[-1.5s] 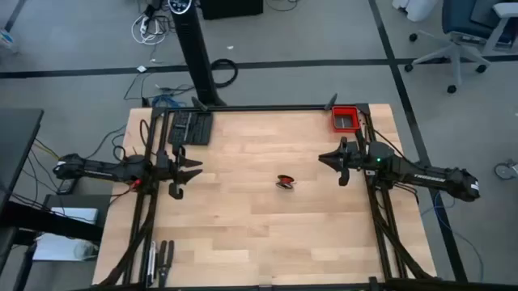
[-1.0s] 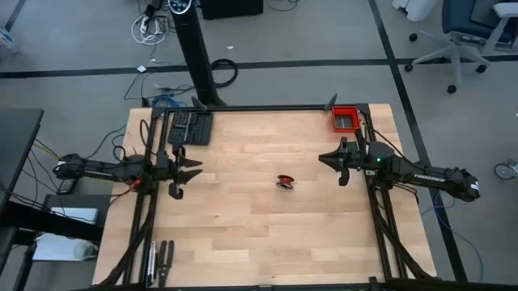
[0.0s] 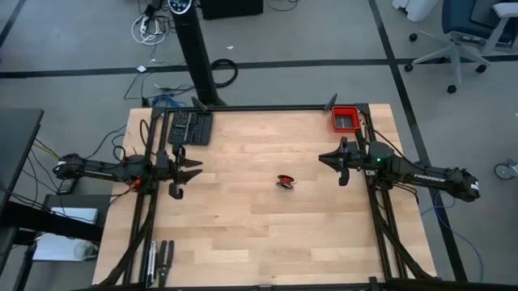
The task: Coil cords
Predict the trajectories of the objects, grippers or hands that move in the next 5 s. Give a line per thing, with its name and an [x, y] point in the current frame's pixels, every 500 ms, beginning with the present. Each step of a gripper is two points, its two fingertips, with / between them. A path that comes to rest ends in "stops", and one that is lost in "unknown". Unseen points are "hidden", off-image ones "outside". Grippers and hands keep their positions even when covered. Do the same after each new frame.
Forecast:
robot's left gripper: [203, 164]/[203, 171] [203, 164]/[203, 171] [203, 164]/[203, 171] [203, 164]/[203, 171] [203, 164]/[203, 171] [203, 164]/[203, 171] [204, 161]/[204, 167] [215, 156]/[217, 162] [228, 155]/[230, 162] stops
robot's right gripper: [319, 159]/[319, 157] [319, 159]/[319, 157] [319, 159]/[319, 157] [319, 159]/[319, 157] [319, 158]/[319, 155] [320, 160]/[320, 158] [316, 169]/[315, 167] [303, 171]/[303, 169] [290, 174]/[290, 171] [284, 179]/[284, 173] [283, 181]/[284, 176]

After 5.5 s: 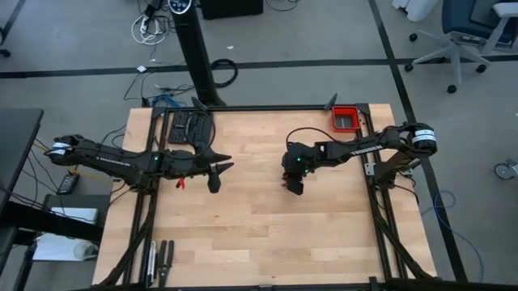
red wire spool: [290, 182] hidden [271, 171] [262, 163] [266, 165] [281, 170] [299, 175] [315, 171] [284, 176] [276, 175] [274, 173]
robot's left gripper: [231, 158]/[234, 164] [231, 158]/[233, 164] [232, 160]/[234, 165] [238, 160]/[240, 166] [243, 162]/[244, 168] [243, 152]/[245, 159] [244, 153]/[245, 160] [243, 155]/[245, 162] [243, 156]/[245, 163] [246, 159]/[248, 166] [262, 167]/[263, 174]
robot's right gripper: [284, 179]/[284, 177] [286, 177]/[286, 177] [263, 160]/[263, 160] [258, 156]/[258, 156] [262, 157]/[262, 157] [284, 155]/[284, 155] [298, 164]/[298, 164] [317, 156]/[316, 156] [282, 165]/[282, 165] [272, 170]/[272, 170] [269, 167]/[269, 167]

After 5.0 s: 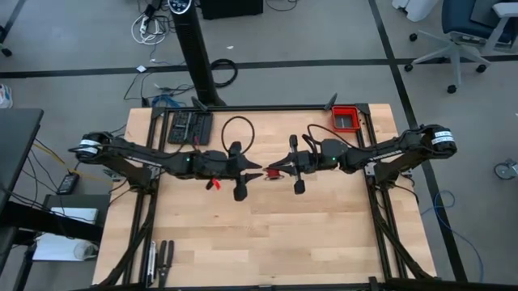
red wire spool: [274, 173] [274, 174] [276, 174] [268, 170] [263, 167] [265, 168] [270, 170] [270, 170] [269, 170] [261, 162] [260, 158]
robot's left gripper: [262, 167]/[263, 174] [265, 167]/[266, 174] [269, 172]/[269, 172] [264, 171]/[264, 171] [255, 165]/[255, 165] [258, 166]/[258, 166] [262, 167]/[262, 167] [262, 167]/[262, 167] [261, 167]/[261, 167] [253, 162]/[253, 162] [252, 152]/[252, 152]
robot's right gripper: [269, 167]/[269, 167] [269, 167]/[269, 167] [269, 169]/[269, 168] [274, 164]/[274, 160] [279, 165]/[279, 162] [280, 163]/[280, 159] [276, 166]/[277, 162] [274, 167]/[275, 164] [275, 165]/[275, 164] [277, 161]/[277, 161] [275, 166]/[275, 166]

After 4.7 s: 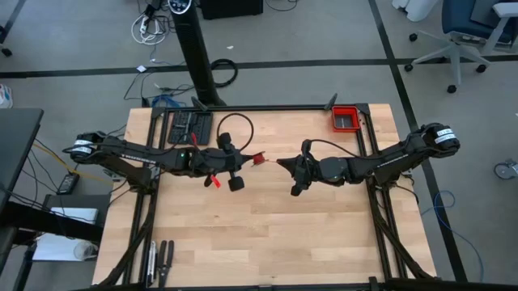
red wire spool: [258, 159] [261, 157] [264, 154] [261, 149] [253, 141] [256, 140] [255, 143] [244, 138] [242, 133] [247, 133] [253, 139]
robot's left gripper: [251, 158]/[251, 158] [255, 149]/[255, 149] [261, 149]/[261, 149] [250, 149]/[250, 149] [244, 141]/[244, 141] [252, 143]/[252, 143] [247, 145]/[247, 145] [236, 139]/[236, 139] [235, 134]/[235, 134] [240, 135]/[240, 135] [247, 142]/[247, 142]
robot's right gripper: [277, 161]/[277, 161] [274, 168]/[274, 168] [267, 173]/[267, 173] [289, 141]/[289, 141] [285, 158]/[285, 158] [270, 172]/[270, 172] [299, 133]/[299, 133] [301, 148]/[301, 148] [295, 193]/[295, 193] [280, 182]/[280, 179] [291, 166]/[291, 160]

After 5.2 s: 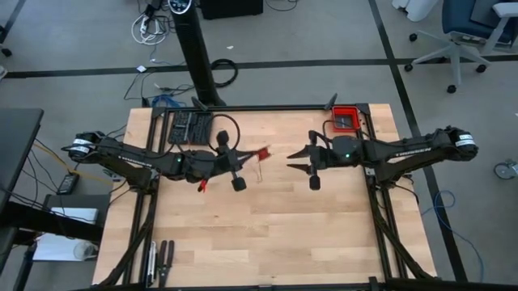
red wire spool: [263, 154] [270, 172] [271, 173] [270, 172] [271, 170] [276, 160] [274, 166] [271, 172] [269, 175] [269, 171] [269, 166]
robot's left gripper: [256, 154]/[256, 154] [263, 170]/[263, 170] [264, 170]/[264, 170] [263, 166]/[263, 167] [259, 158]/[261, 168] [257, 159]/[259, 169] [261, 164]/[262, 173] [262, 162]/[263, 171] [263, 172]/[263, 172] [260, 164]/[260, 164] [261, 162]/[261, 162]
robot's right gripper: [287, 165]/[287, 159] [282, 169]/[281, 163] [277, 171]/[277, 166] [276, 167]/[276, 167] [277, 166]/[277, 166] [284, 155]/[284, 155] [282, 162]/[282, 162] [279, 168]/[279, 168] [275, 170]/[275, 170] [285, 159]/[286, 155] [283, 169]/[283, 166]

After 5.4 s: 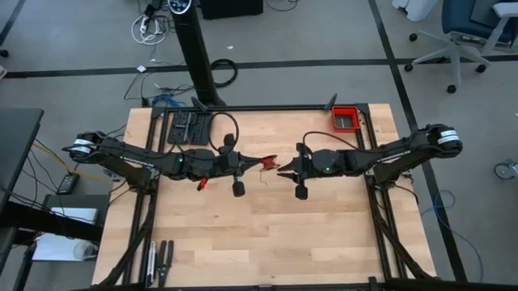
red wire spool: [269, 162] [261, 158] [254, 154] [254, 153] [256, 152] [256, 151] [252, 144] [257, 142] [260, 149] [251, 140] [244, 133]
robot's left gripper: [261, 160]/[261, 160] [261, 161]/[261, 161] [248, 156]/[248, 156] [248, 142]/[248, 142] [253, 148]/[253, 148] [247, 150]/[247, 150] [244, 143]/[244, 143] [251, 143]/[251, 143] [251, 150]/[251, 150] [235, 137]/[235, 137] [238, 134]/[239, 134]
robot's right gripper: [278, 175]/[278, 171] [277, 171]/[277, 171] [285, 162]/[286, 162] [280, 178]/[280, 178] [277, 171]/[277, 171] [302, 139]/[302, 139] [296, 166]/[296, 166] [277, 187]/[277, 187] [304, 140]/[304, 140] [310, 154]/[310, 154] [302, 193]/[302, 193]

